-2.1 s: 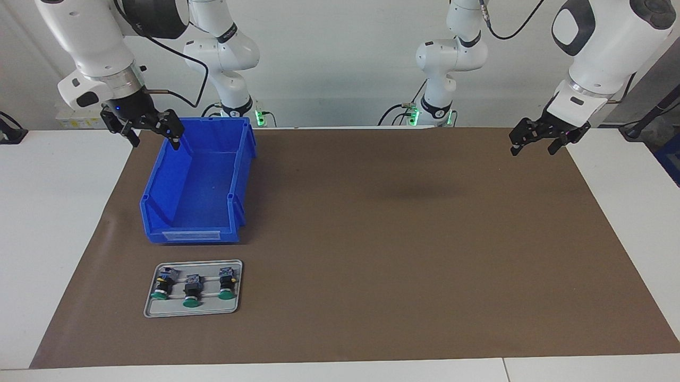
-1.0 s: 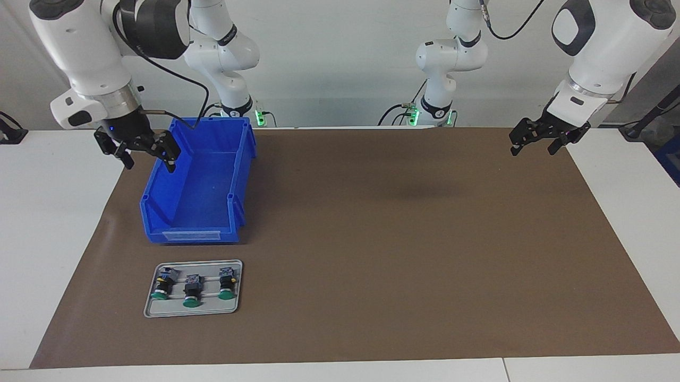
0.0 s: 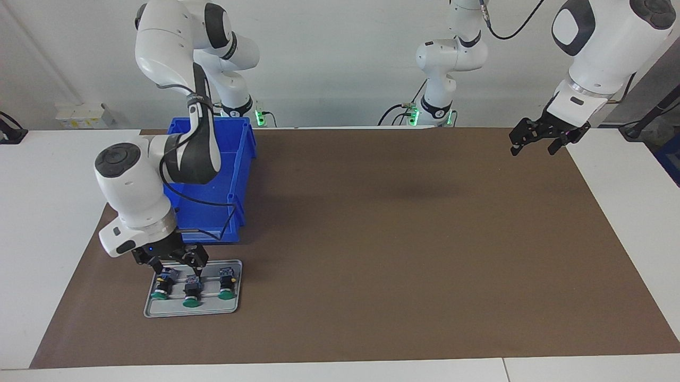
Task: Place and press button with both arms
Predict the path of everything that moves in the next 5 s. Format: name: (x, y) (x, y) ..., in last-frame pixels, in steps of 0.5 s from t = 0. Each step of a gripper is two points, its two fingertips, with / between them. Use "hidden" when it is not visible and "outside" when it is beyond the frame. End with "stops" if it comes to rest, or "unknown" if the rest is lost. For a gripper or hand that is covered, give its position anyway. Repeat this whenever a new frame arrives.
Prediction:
green-capped push button: (192, 290) (193, 290) (193, 291) (221, 276) (266, 252) (311, 228) (343, 218) (357, 217) stops
robot's left gripper: (516, 152)/(551, 151) (516, 152)/(551, 151) (516, 152)/(551, 151) (516, 152)/(551, 151) (516, 152)/(551, 151) (516, 152)/(551, 151) (515, 152)/(550, 151) (499, 152)/(535, 152) (484, 151)/(520, 153) (466, 156)/(504, 161) (421, 176)/(456, 190)
robot's right gripper: (167, 285)/(202, 287) (177, 289)/(209, 291) (186, 291)/(201, 291) (180, 287)/(194, 289) (209, 250)/(216, 260) (308, 221)/(311, 232) (348, 212)/(350, 222) (359, 213)/(361, 223) (358, 214)/(361, 226) (333, 211)/(338, 232) (266, 212)/(280, 234)

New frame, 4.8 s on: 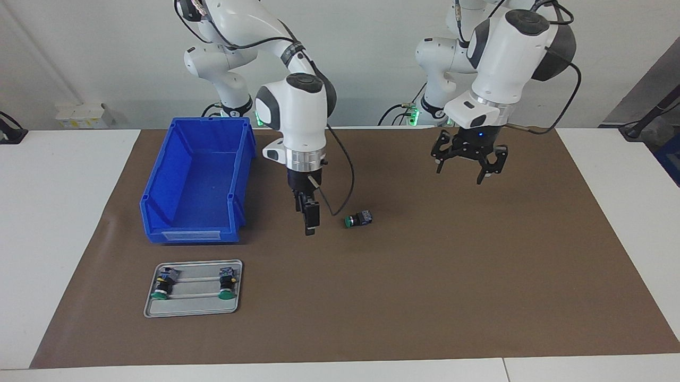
robot's left gripper: (442, 171)/(479, 181) (401, 184)/(429, 202) (375, 190)/(391, 210) (353, 205)/(365, 225) (345, 209)/(357, 229) (340, 208)/(352, 227) (341, 208)/(353, 226) (341, 208)/(351, 225) (341, 210)/(351, 226) (343, 214)/(349, 223) (345, 216)/(351, 226)
robot's right gripper: (296, 212)/(305, 234) (216, 200)/(238, 219) (147, 186)/(178, 197) (124, 147)/(159, 155) (132, 135)/(170, 140) (144, 137)/(182, 141) stops

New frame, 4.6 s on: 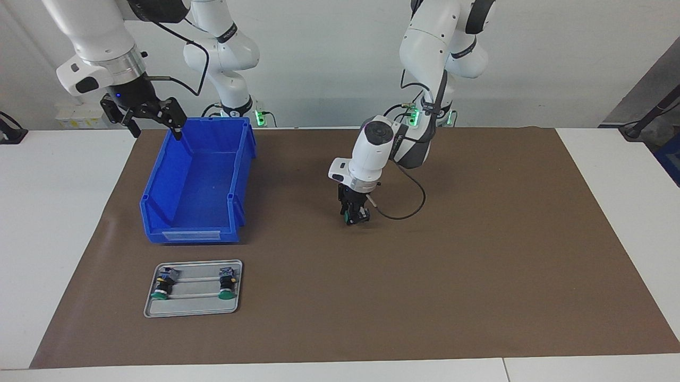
green-capped push button: (357, 216) (366, 220) (375, 223) (384, 226) (413, 216) (443, 206) (442, 202) (420, 202) (400, 202) (390, 205) (381, 208)
robot's left gripper: (343, 214)/(349, 223) (346, 217)/(352, 226) (357, 224)/(365, 234) (379, 220)/(386, 231) (413, 210)/(420, 222) (440, 198)/(447, 210) (439, 193)/(444, 205) (402, 193)/(407, 205) (392, 194)/(397, 205) (381, 197)/(387, 208) (369, 204)/(375, 214)

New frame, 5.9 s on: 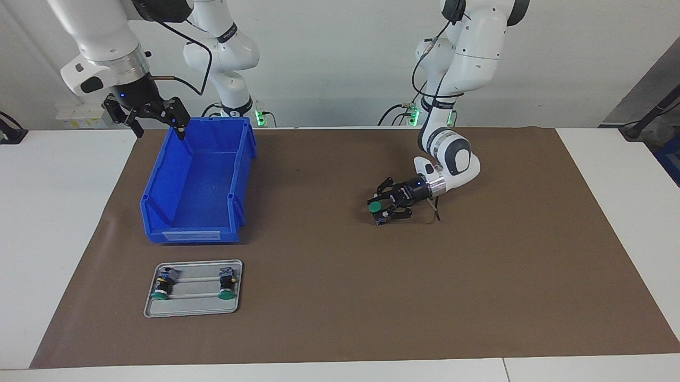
robot's left gripper: (370, 203)/(378, 218) (373, 200)/(387, 224) (380, 201)/(396, 226) (381, 198)/(399, 227) (390, 185)/(413, 210) (406, 181)/(435, 197) (429, 170)/(462, 179) (408, 175)/(429, 177) (394, 191)/(395, 191) (388, 207)/(389, 207) (379, 208)/(379, 208)

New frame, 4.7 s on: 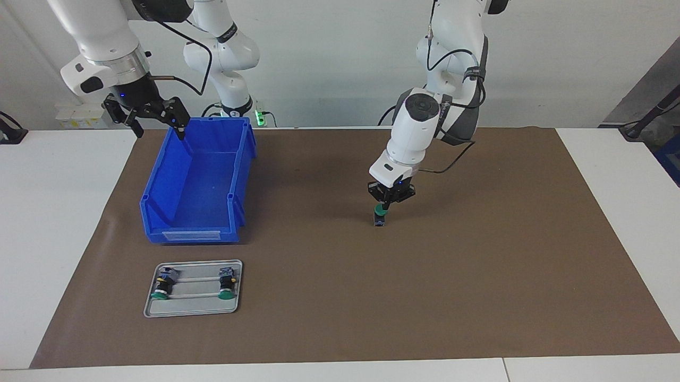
robot's left gripper: (383, 208)/(384, 208) (379, 208)/(380, 208) (379, 210)/(379, 210) (388, 207)/(389, 207) (444, 192)/(448, 192) (487, 151)/(502, 151) (488, 133)/(508, 133) (493, 148)/(528, 148) (500, 146)/(535, 146) stops
robot's right gripper: (142, 134)/(181, 137) (142, 134)/(181, 137) (142, 134)/(181, 137) (142, 134)/(181, 137) (142, 134)/(181, 137) (182, 144)/(220, 145) (296, 176)/(330, 178) (359, 199)/(389, 202) (367, 211)/(396, 213) (364, 215)/(392, 216) (374, 218)/(384, 218)

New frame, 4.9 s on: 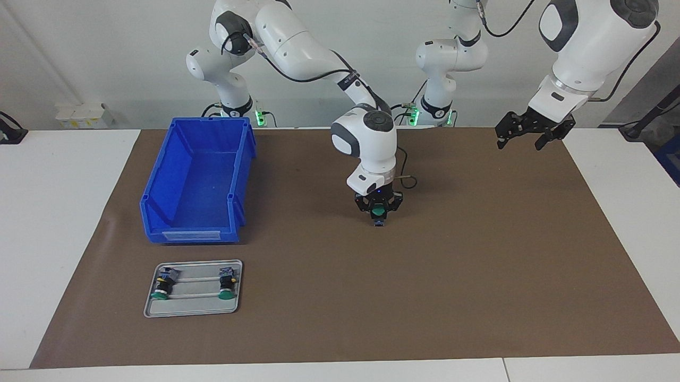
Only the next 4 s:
green-capped push button: (378, 215) (374, 219) (279, 210) (194, 202) (192, 202) (198, 205) (202, 208) stops
robot's right gripper: (372, 218)/(385, 218) (360, 223)/(371, 224) (262, 207)/(276, 207) (186, 203)/(199, 202) (190, 205)/(201, 204) (197, 209)/(208, 208) (184, 211)/(212, 209) (158, 188)/(192, 187) (124, 139)/(163, 143)

